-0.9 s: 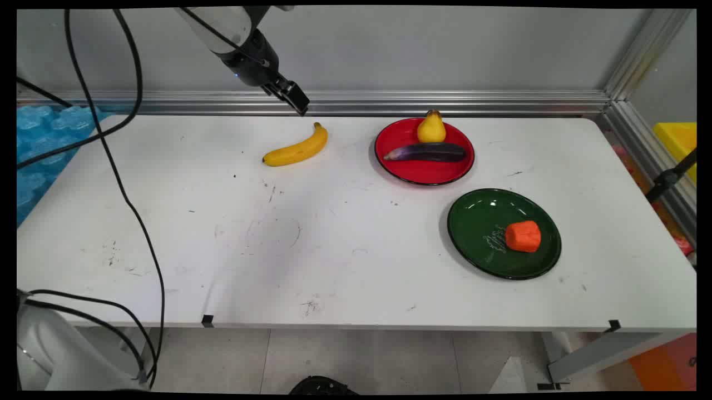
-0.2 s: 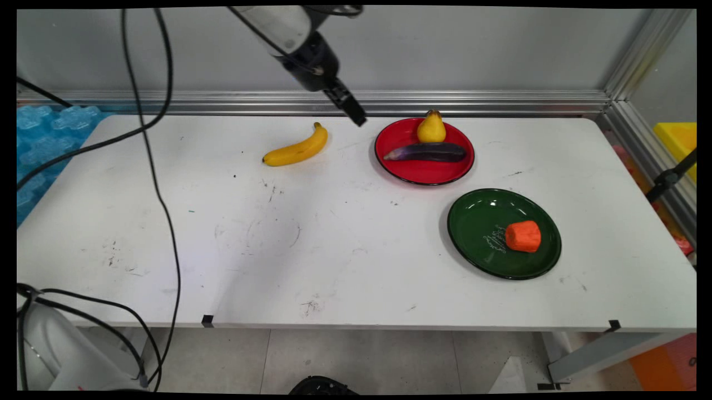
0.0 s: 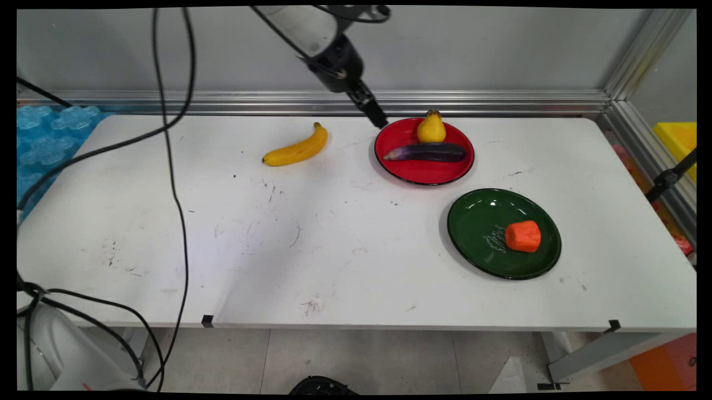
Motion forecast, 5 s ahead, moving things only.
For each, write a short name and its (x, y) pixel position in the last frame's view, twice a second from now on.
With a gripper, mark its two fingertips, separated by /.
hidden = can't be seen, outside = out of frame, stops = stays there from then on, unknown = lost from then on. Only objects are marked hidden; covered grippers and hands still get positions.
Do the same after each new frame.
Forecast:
purple eggplant: (426, 152) (426, 152) (426, 152) (426, 152) (426, 153) (428, 154) (421, 141) (408, 148) (398, 180) (400, 217) (402, 253)
robot gripper: (382, 128)/(384, 117) (409, 134)/(410, 122) (428, 144)/(427, 130) (434, 160)/(430, 143) (432, 167)/(428, 149) (429, 161)/(426, 150) (421, 149)/(418, 138) (406, 156)/(405, 144) (394, 189)/(393, 175) (395, 227)/(394, 211) (396, 264)/(395, 247)

